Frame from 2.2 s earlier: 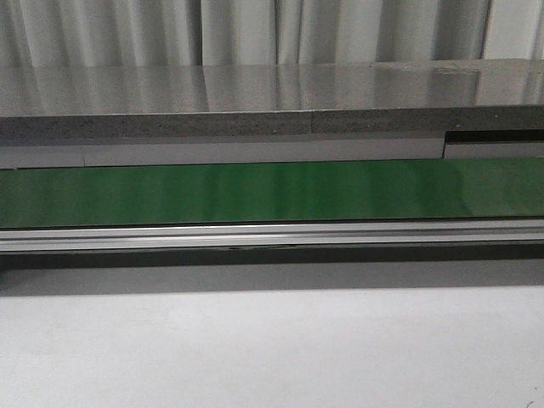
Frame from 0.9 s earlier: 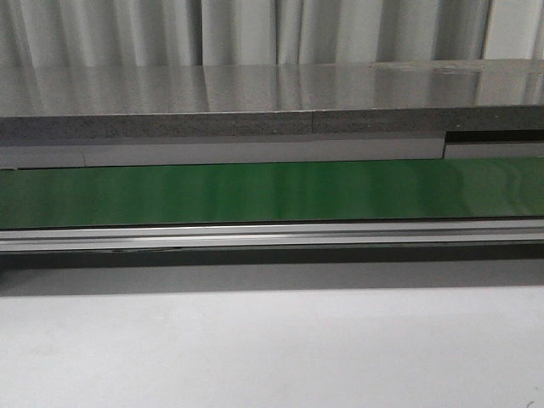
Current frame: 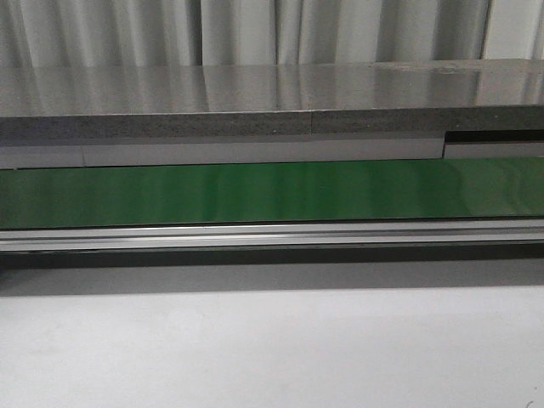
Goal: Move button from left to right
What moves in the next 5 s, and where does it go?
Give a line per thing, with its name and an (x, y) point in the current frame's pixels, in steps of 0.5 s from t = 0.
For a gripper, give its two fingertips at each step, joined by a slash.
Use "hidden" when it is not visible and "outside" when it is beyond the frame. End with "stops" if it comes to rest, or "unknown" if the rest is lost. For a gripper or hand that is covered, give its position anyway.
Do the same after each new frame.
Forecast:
black push button with yellow cap: hidden hidden hidden (23, 192) (62, 192) (104, 191) (148, 190) (189, 189) (232, 188) (274, 187) (317, 186)

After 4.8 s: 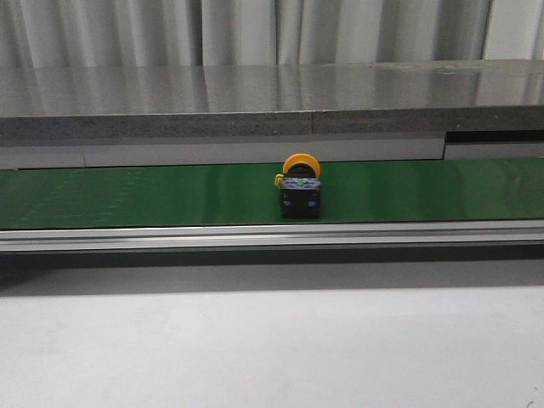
black push button with yellow cap: (299, 186) (343, 185) (380, 184) (420, 183) (459, 183) (478, 168) (476, 146) hidden hidden hidden hidden
robot's right gripper: outside outside (514, 105)/outside (463, 135)/(519, 142) (441, 174)/(492, 177) (447, 202)/(486, 203) (504, 115)/(541, 113) outside outside outside outside

